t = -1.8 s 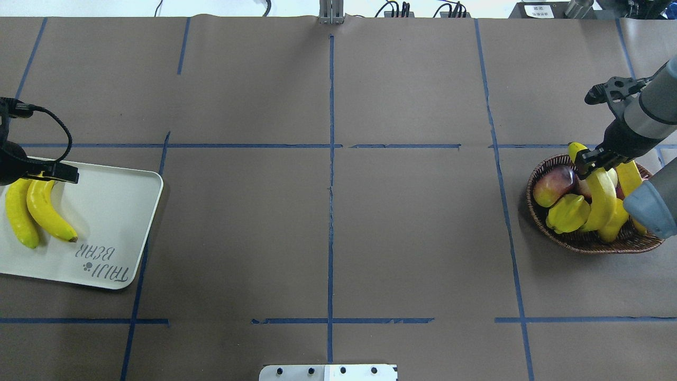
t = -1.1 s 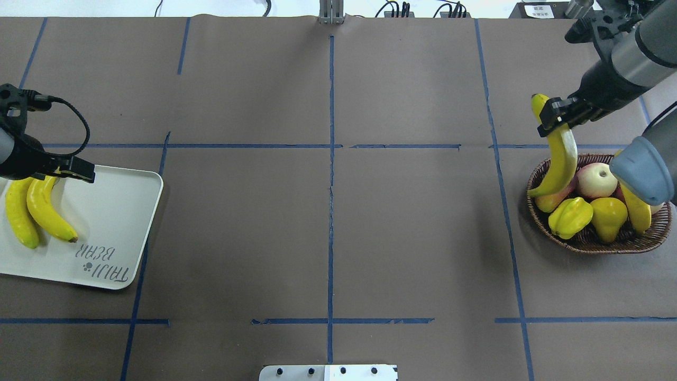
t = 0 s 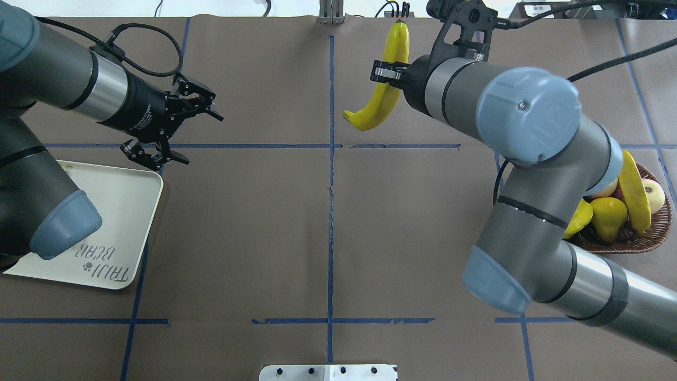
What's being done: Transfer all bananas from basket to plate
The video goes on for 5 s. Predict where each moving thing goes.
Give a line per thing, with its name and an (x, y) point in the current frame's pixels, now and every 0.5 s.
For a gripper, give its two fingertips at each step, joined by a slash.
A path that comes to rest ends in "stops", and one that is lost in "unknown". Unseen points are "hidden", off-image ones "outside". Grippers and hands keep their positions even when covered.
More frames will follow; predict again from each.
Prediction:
curved yellow banana: (384, 83) (350, 94) (336, 101) (334, 104) (333, 104) (332, 103) (297, 115) (243, 136) (190, 156) (145, 170) (99, 184)
robot's left gripper: (188, 158)/(219, 119) (243, 147)/(261, 100) (282, 156)/(296, 108) (301, 165)/(315, 117) (309, 161)/(321, 118) (314, 149)/(319, 128) (308, 146)/(314, 125) (256, 149)/(266, 132) (171, 162)/(186, 152) (80, 168)/(98, 166) (43, 164)/(63, 167)
robot's right gripper: (376, 70)/(396, 74) (341, 84)/(363, 90) (327, 96)/(349, 102) (325, 100)/(346, 105) (324, 99)/(345, 104) (322, 98)/(346, 104) (314, 99)/(363, 111) (327, 102)/(378, 114) (359, 86)/(408, 98) (411, 95)/(455, 105) (458, 116)/(500, 120)

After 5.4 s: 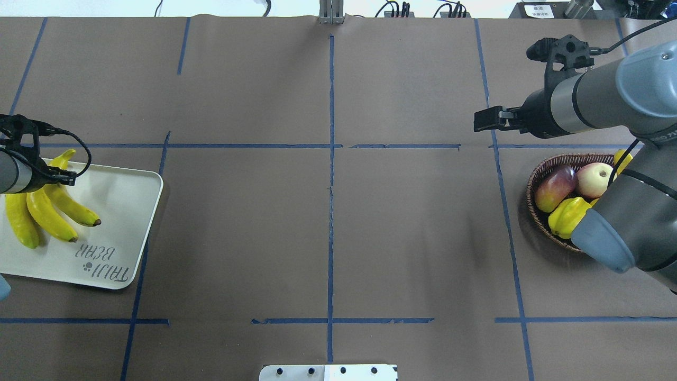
darker yellow banana: (633, 192) (633, 192) (633, 192) (633, 192) (633, 192) (633, 192) (633, 192) (633, 192) (638, 193) (643, 180) (638, 155)
robot's left gripper: (47, 171)/(67, 175) (50, 180)/(70, 184) (40, 177)/(84, 186) (54, 180)/(98, 190) (65, 171)/(111, 181) stops
robot's right gripper: (474, 127)/(516, 128) (481, 132)/(522, 133) (502, 132)/(541, 132) (562, 147)/(601, 140) (598, 147)/(636, 146) (605, 154)/(642, 155) (608, 160)/(646, 160) (604, 164)/(641, 164) (608, 169)/(629, 168) (612, 156)/(629, 156) (619, 131)/(635, 133)

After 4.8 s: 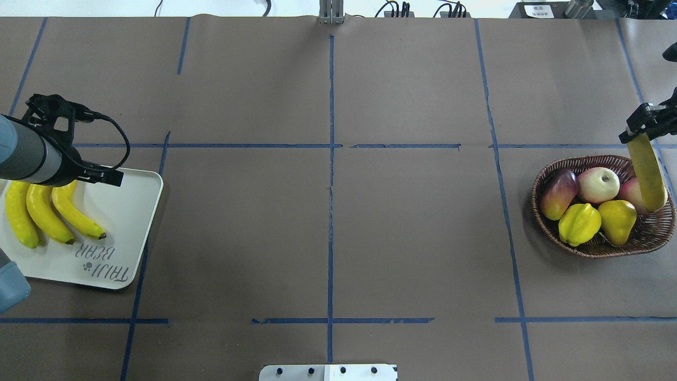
darker yellow banana: (646, 169) (607, 120) (556, 62) (468, 41) (390, 52) (337, 77) (312, 99) (296, 110) (295, 111) (294, 112) (299, 108)
robot's left gripper: (67, 169)/(114, 179) (75, 166)/(121, 176) (116, 164)/(162, 166) (172, 160)/(215, 144) (219, 153)/(246, 116) (241, 144)/(260, 99) (259, 139)/(274, 91) (275, 147)/(291, 99) (282, 156)/(298, 111) (287, 149)/(296, 125) (284, 146)/(293, 123)
robot's right gripper: (619, 141)/(635, 142) (602, 98)/(618, 102) (554, 26)/(571, 32) (459, 0)/(478, 7) (382, 16)/(403, 23) (330, 53)/(353, 59) (306, 79)/(330, 84) (289, 89)/(314, 93) (288, 89)/(313, 94) (286, 91)/(312, 96) (274, 94)/(327, 104)

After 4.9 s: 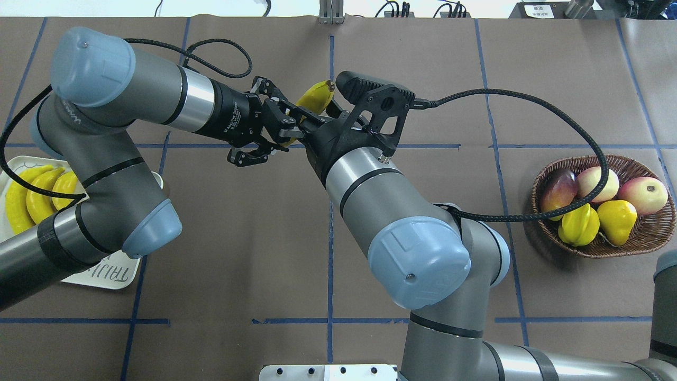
darker yellow banana: (303, 109) (269, 106) (204, 131) (168, 156) (131, 181) (111, 195) stops
robot's left gripper: (285, 147)/(294, 124) (253, 137)/(263, 115) (188, 149)/(201, 132) (114, 156)/(131, 146) (99, 170)/(117, 165) (87, 178)/(107, 176) (77, 179)/(105, 177) (31, 172)/(75, 176) outside outside outside
robot's right gripper: (275, 94)/(325, 103) (279, 98)/(335, 106) (331, 104)/(381, 108) (414, 89)/(460, 94) (459, 92)/(508, 89) (466, 94)/(514, 91) (470, 93)/(518, 90) (494, 94)/(543, 90) (572, 106)/(619, 92) (672, 116)/outside outside

